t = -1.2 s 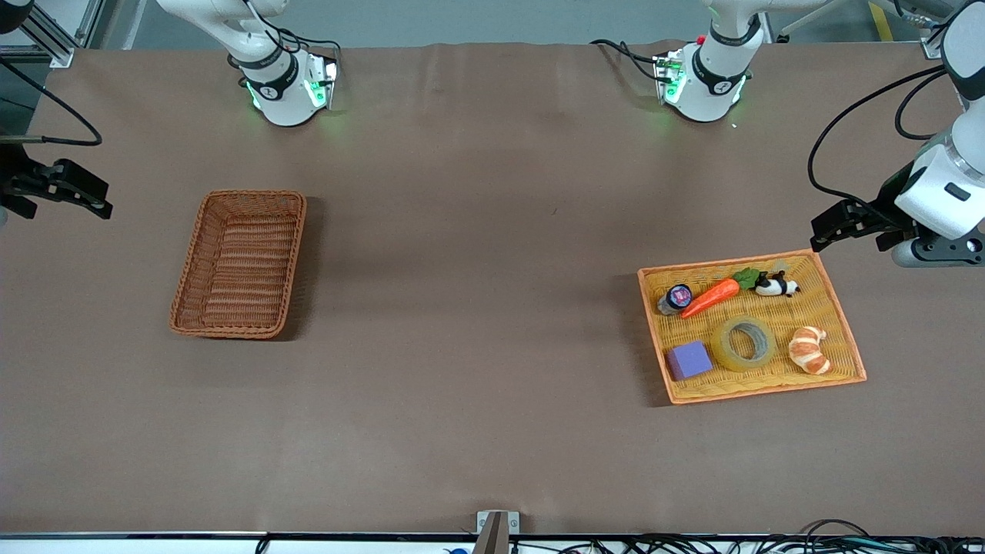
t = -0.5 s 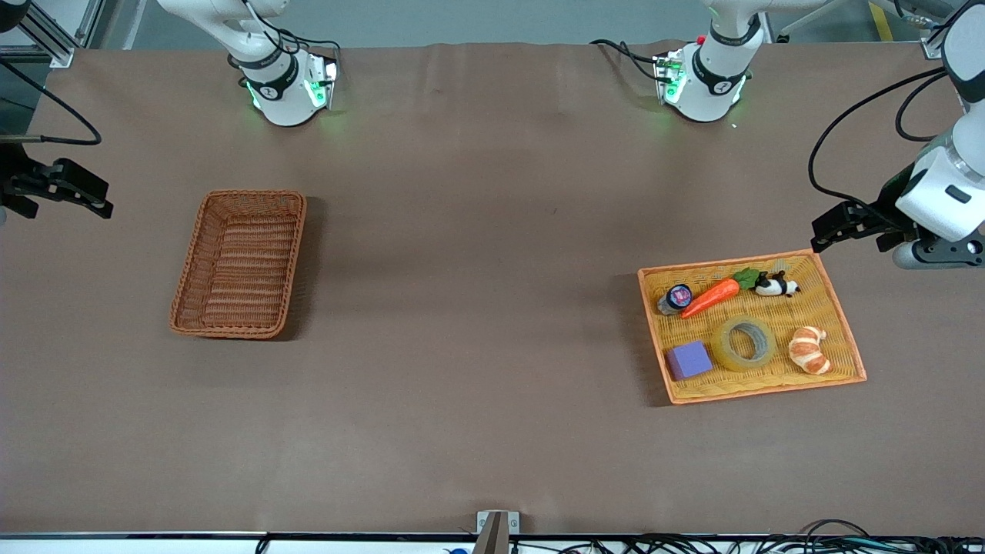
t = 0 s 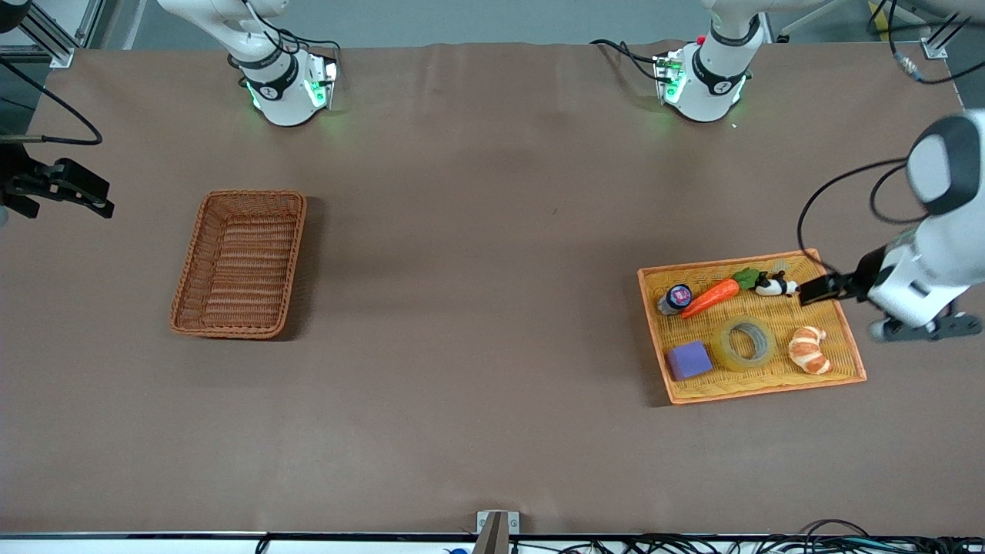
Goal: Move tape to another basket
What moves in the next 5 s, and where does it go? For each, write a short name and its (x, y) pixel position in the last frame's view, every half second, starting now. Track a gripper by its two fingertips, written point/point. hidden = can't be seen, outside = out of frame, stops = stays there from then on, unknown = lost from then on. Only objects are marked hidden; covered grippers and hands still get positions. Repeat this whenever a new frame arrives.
yellowish tape roll: (743, 343) (743, 343) (743, 343) (747, 343) (755, 338) (701, 298) (559, 272) (471, 276) (440, 287) stops
robot's left gripper: (802, 303)/(854, 299) (756, 336)/(800, 334) (740, 342)/(779, 341) (751, 344)/(766, 344) (779, 342)/(789, 342) (736, 307)/(748, 309) (571, 270)/(581, 271) (484, 279)/(493, 281) (452, 288)/(461, 290) (440, 293)/(465, 298) (492, 310)/(540, 316)
robot's right gripper: (40, 211)/(108, 211) (40, 211)/(109, 211) (41, 211)/(109, 211) (43, 211)/(112, 211) (43, 211)/(111, 211) (42, 211)/(111, 211) (40, 210)/(109, 210) (40, 209)/(108, 210) (59, 212)/(125, 210) (152, 253)/(209, 247) (275, 277)/(326, 270)

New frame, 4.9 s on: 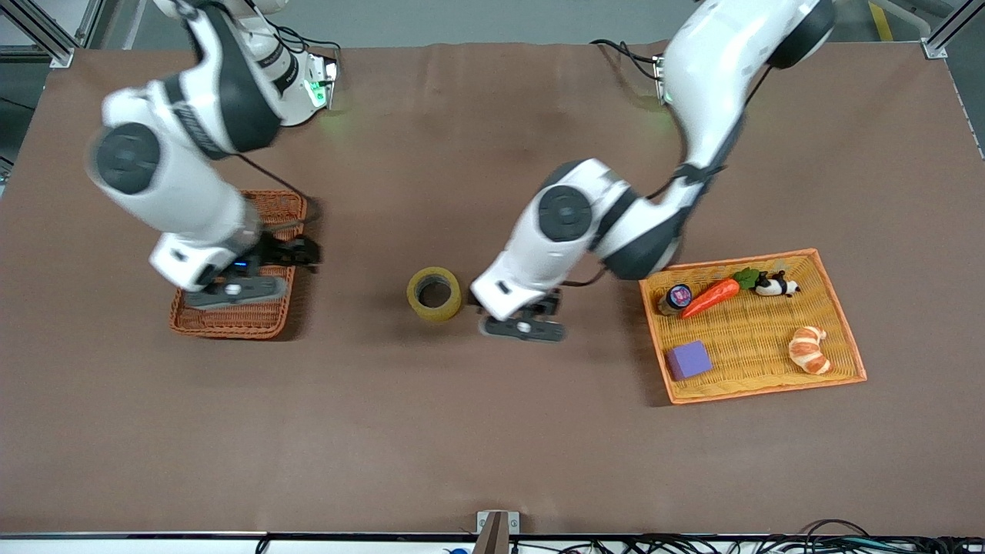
yellowish tape roll: (436, 292) (436, 292) (436, 292) (433, 294) (428, 296) (397, 294) (293, 282) (226, 266) (235, 265) (246, 268) (246, 268)
robot's left gripper: (479, 307)/(526, 313) (631, 317)/(689, 318) (720, 293)/(780, 300) (761, 274)/(825, 278) (779, 253)/(842, 254) (777, 238)/(836, 240) (783, 239)/(842, 240) (803, 242)/(863, 243) (804, 242)/(864, 243) (801, 244)/(860, 245) (796, 247)/(855, 248)
robot's right gripper: (258, 276)/(309, 268) (376, 290)/(420, 285) (403, 292)/(442, 284) (401, 299)/(436, 293) (409, 303)/(419, 302) (382, 301)/(392, 300) (245, 287)/(257, 285) (191, 278)/(202, 275) (208, 272)/(217, 269) (205, 277)/(232, 270) (161, 282)/(210, 277)

